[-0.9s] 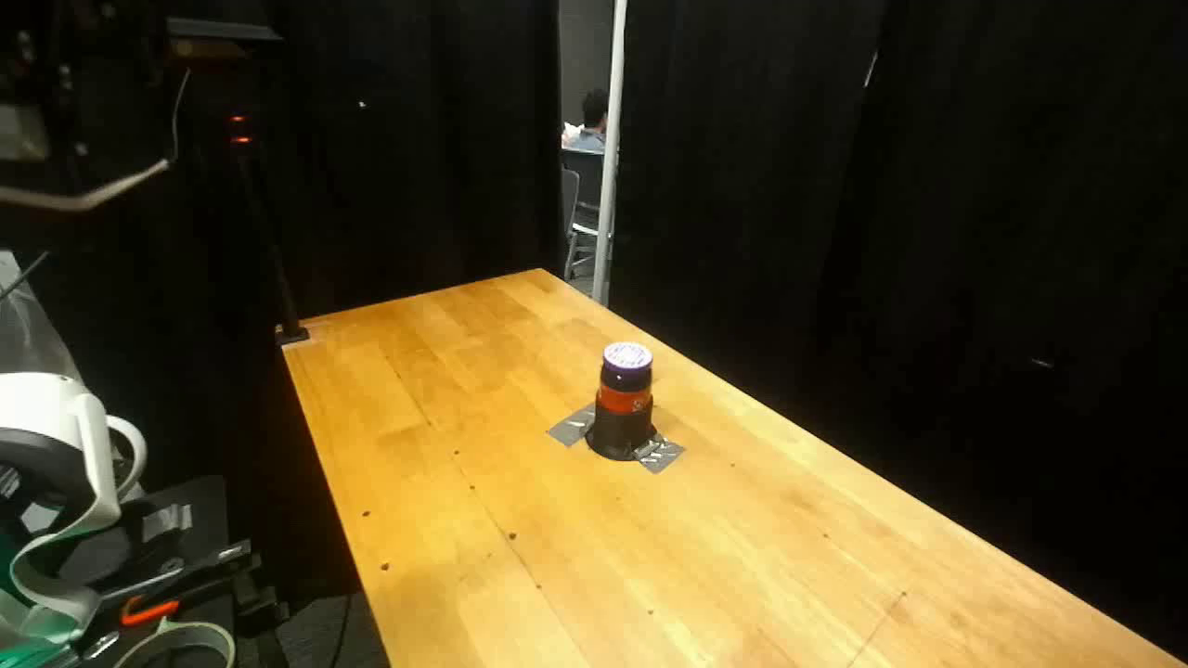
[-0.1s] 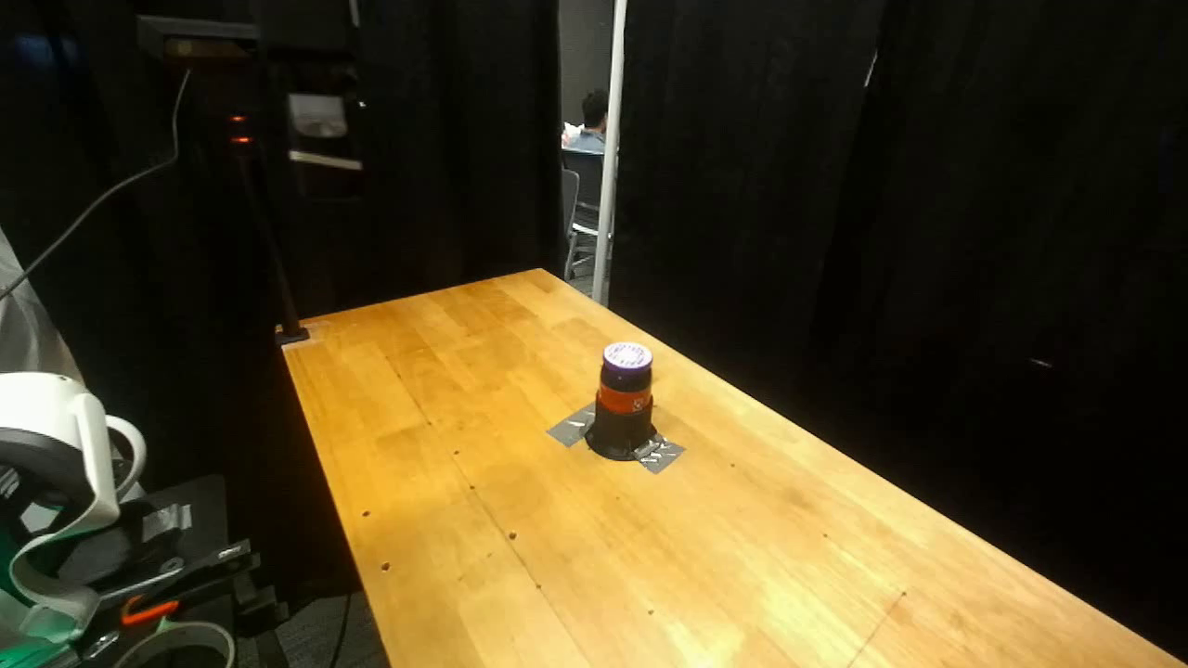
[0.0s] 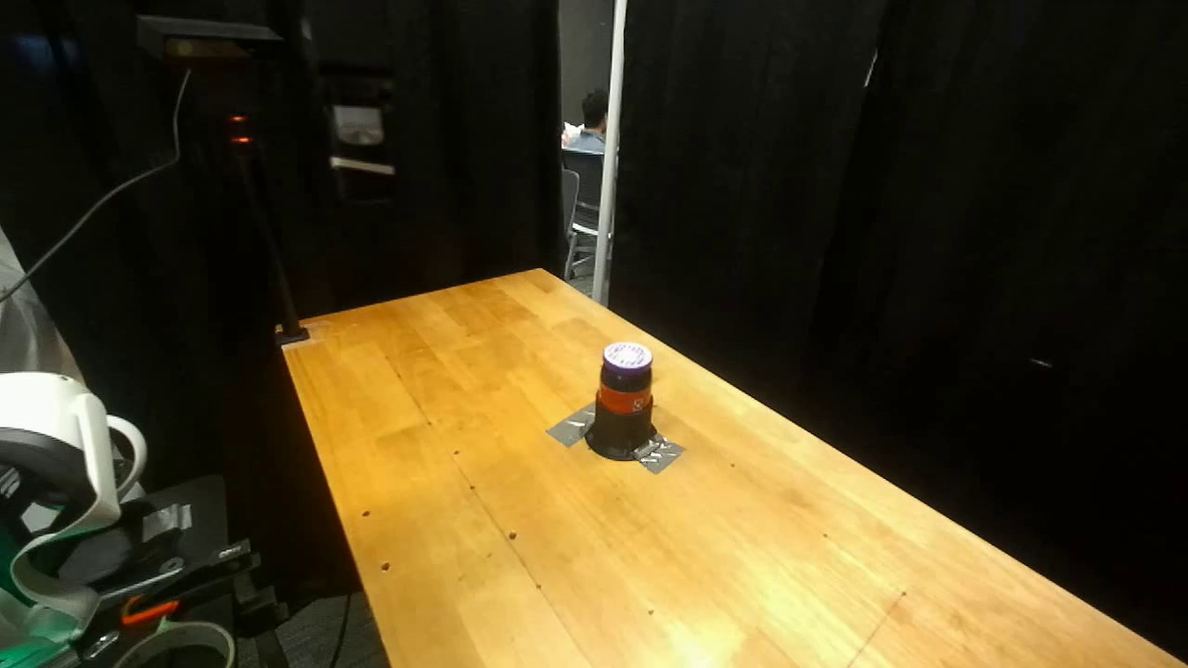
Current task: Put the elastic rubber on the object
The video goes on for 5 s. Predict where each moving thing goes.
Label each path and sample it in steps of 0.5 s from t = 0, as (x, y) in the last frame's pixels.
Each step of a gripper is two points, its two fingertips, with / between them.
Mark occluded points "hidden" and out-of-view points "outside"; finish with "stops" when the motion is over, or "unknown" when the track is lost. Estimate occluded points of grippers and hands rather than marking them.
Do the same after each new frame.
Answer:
thin pale rubber band: (362, 165) (540, 241) (614, 273) (631, 302) (647, 332) (650, 356) (637, 369) (624, 375) (612, 384) (607, 395) (615, 387)
gripper: (370, 202)/(364, 192) (568, 269)/(525, 247) (643, 295)/(598, 269) (660, 315)/(615, 289) (668, 349)/(625, 321) (673, 378)/(633, 347) (656, 396)/(619, 361) (640, 393)/(605, 357) (616, 409)/(585, 367) (597, 411)/(584, 392) (589, 401)/(585, 397)

